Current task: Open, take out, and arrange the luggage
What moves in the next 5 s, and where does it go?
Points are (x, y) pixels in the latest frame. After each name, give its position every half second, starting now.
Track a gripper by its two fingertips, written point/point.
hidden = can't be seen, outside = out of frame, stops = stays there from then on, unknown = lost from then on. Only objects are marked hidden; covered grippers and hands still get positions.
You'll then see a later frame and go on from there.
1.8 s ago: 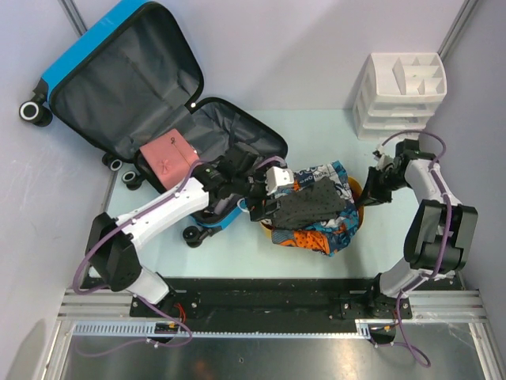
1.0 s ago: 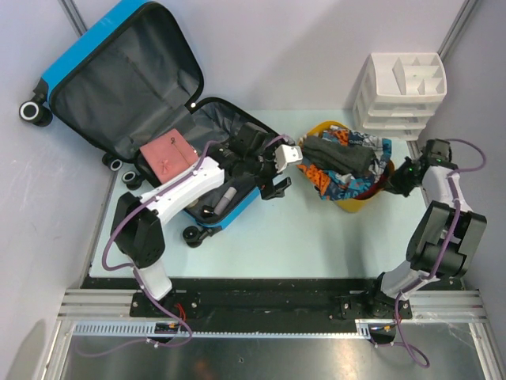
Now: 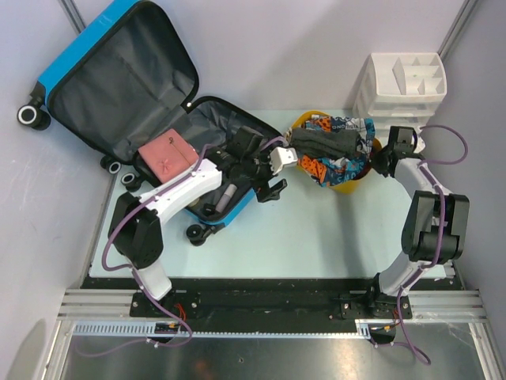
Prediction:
yellow basket: (334, 154) (325, 146) (320, 141) (319, 137) (318, 133) (317, 126) (317, 121) (317, 118) (316, 116) stops
dark grey garment: (323, 143) (316, 134) (312, 129) (311, 126) (311, 123) (310, 116) (309, 111) (309, 109) stops
blue and orange patterned garment: (334, 150) (326, 141) (322, 136) (321, 132) (319, 127) (317, 120) (317, 116) (317, 115) (314, 111) stops
robot's left gripper: (271, 173)/(278, 197) (268, 175)/(276, 198) (282, 144)/(281, 170) (302, 136)/(297, 156) (309, 151)/(309, 153) (309, 133)/(310, 144) (299, 115)/(310, 137) (242, 88)/(263, 112) (216, 124)/(237, 144) (186, 131)/(211, 143) (184, 138)/(209, 147)
robot's right gripper: (372, 164)/(372, 164) (366, 167)/(366, 167) (344, 142)/(357, 153) (368, 144)/(385, 156) (398, 157)/(414, 172) (401, 159)/(417, 173) (368, 159)/(386, 166) (324, 164)/(336, 164) (320, 141)/(333, 140) (319, 140)/(335, 139) (324, 124)/(342, 121)

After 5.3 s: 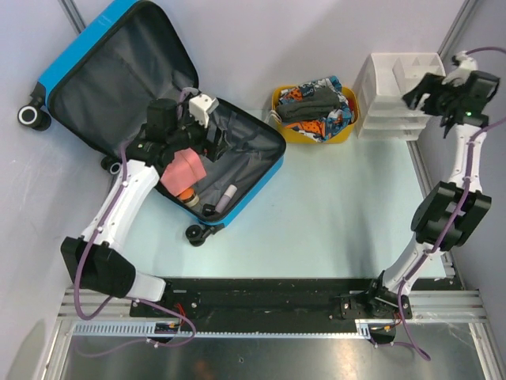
white drawer organizer: (399, 95) (399, 95) (399, 98) (399, 102) (395, 136) (393, 151) stops
pale lavender bottle: (226, 198) (226, 198) (226, 198) (226, 198) (226, 198) (226, 198) (226, 198) (226, 198) (238, 158) (249, 139) (259, 135)
robot's left gripper: (208, 130)/(229, 145) (211, 133)/(231, 147) (206, 131)/(227, 146) (204, 130)/(225, 145) (205, 142)/(224, 158) (214, 170)/(229, 184) (220, 189)/(231, 196) (230, 191)/(235, 194) (242, 145)/(248, 148) (260, 114)/(265, 116) (265, 117)/(269, 120)
robot's right gripper: (402, 97)/(422, 101) (408, 86)/(422, 86) (400, 87)/(405, 87) (405, 94)/(405, 94) (406, 125)/(406, 125) (387, 140)/(399, 141) (380, 127)/(410, 126) (373, 125)/(403, 121) (341, 131)/(365, 124) (277, 137)/(293, 130) (261, 133)/(273, 127)

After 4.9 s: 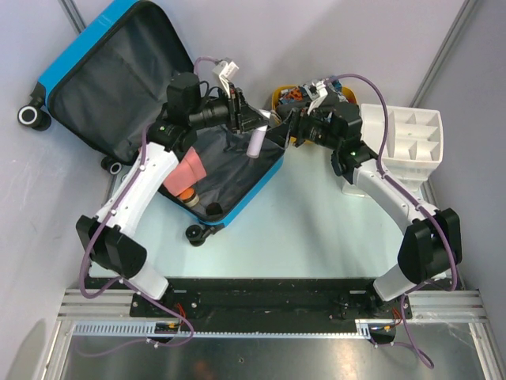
pale lavender bottle: (259, 135) (260, 136) (261, 137) (262, 137) (310, 115) (406, 99) (424, 100) (414, 107) (408, 111) stops
robot's left gripper: (265, 117)/(269, 120) (266, 122)/(270, 125) (268, 121)/(272, 123) (267, 120)/(272, 122) (252, 107)/(266, 116) (247, 108)/(263, 121) (246, 111)/(262, 123) (237, 121)/(255, 131) (215, 134)/(236, 146) (205, 157)/(223, 171) (196, 179)/(208, 193)
robot's right gripper: (262, 133)/(274, 127) (283, 129)/(294, 123) (261, 138)/(269, 131) (257, 135)/(259, 133) (286, 121)/(290, 119) (423, 90)/(431, 91) (420, 99)/(428, 100) (402, 100)/(411, 100) (397, 102)/(417, 102) (402, 88)/(429, 86) (362, 81)/(388, 74)

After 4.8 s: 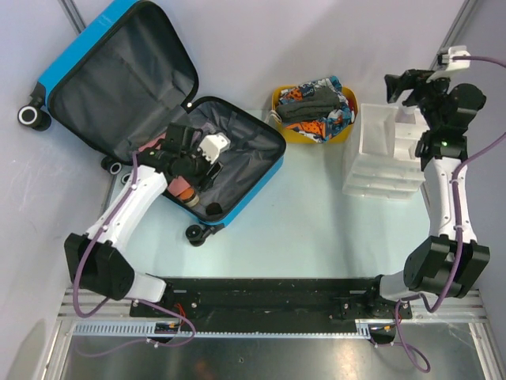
amber jar with gold lid: (189, 197) (189, 197) (189, 197) (188, 196) (187, 196) hidden hidden (262, 146) (267, 149) (272, 144) (284, 136)
pink pouch: (171, 161) (171, 161) (170, 160) (169, 156) (172, 154) (184, 153) (195, 158) stops
robot's left gripper: (200, 173)/(212, 185) (191, 177)/(197, 197) (197, 181)/(194, 201) (195, 186)/(191, 204) (197, 186)/(194, 199) (218, 166)/(216, 180) (243, 149)/(249, 161) (264, 147)/(269, 148) (267, 150)/(272, 148) (269, 146)/(274, 143) (263, 145)/(271, 138)
robot's right gripper: (387, 75)/(415, 71) (334, 95)/(358, 85) (340, 96)/(364, 87) (348, 95)/(372, 88) (348, 96)/(372, 90) (348, 97)/(370, 91) (344, 101)/(365, 96) (299, 138)/(314, 115) (269, 169)/(281, 144) (259, 154)/(270, 139) (270, 148)/(279, 137)

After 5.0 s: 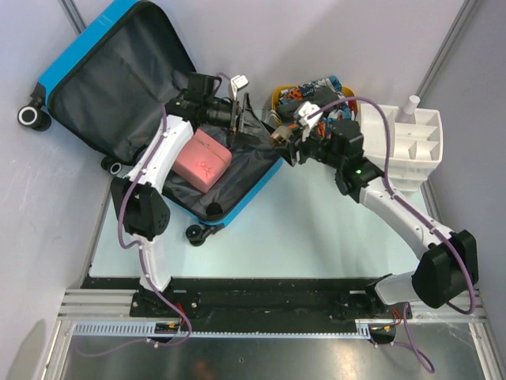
amber jar with gold lid: (283, 135) (303, 147) (284, 179) (277, 192) (277, 196) (280, 189) (283, 183) (286, 179) (289, 177) (325, 145) hidden
robot's left gripper: (261, 142)/(269, 136) (246, 150)/(247, 180) (269, 162)/(267, 196) (279, 176)/(277, 207) (284, 188)/(282, 209) (283, 178)/(284, 199) (282, 171)/(286, 190) (283, 173)/(288, 192) (284, 170)/(289, 188) (277, 159)/(287, 189) (272, 158)/(282, 188)
robot's right gripper: (273, 147)/(282, 136) (296, 154)/(301, 149) (280, 188)/(279, 183) (275, 202)/(271, 196) (278, 207)/(272, 201) (290, 175)/(291, 170) (281, 175)/(298, 165) (273, 182)/(291, 170) (278, 178)/(288, 172) (319, 147)/(333, 143) (368, 119)/(386, 116)

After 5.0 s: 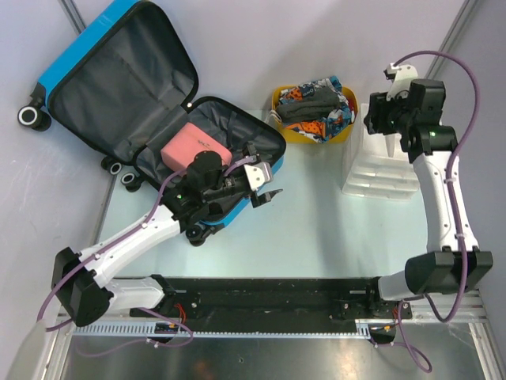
small black jar: (213, 209) (213, 209) (213, 209) (213, 209) (213, 209) (213, 209) (213, 209) (213, 208) (218, 190) (233, 174) (253, 164)
robot's left gripper: (272, 158)/(282, 188) (270, 156)/(281, 186) (255, 152)/(269, 180) (223, 174)/(234, 195) (222, 196)/(226, 205) (220, 200)/(225, 214) (215, 200)/(221, 216) (216, 206)/(219, 215) (221, 187)/(226, 196) (237, 164)/(242, 174) (258, 159)/(264, 166)
robot's right gripper: (368, 119)/(386, 116) (374, 126)/(392, 124) (370, 116)/(394, 112) (355, 99)/(383, 91) (330, 102)/(356, 90) (331, 101)/(356, 90) (333, 101)/(358, 91) (335, 104)/(360, 94) (336, 108)/(361, 97) (313, 127)/(331, 118) (293, 162)/(308, 148)

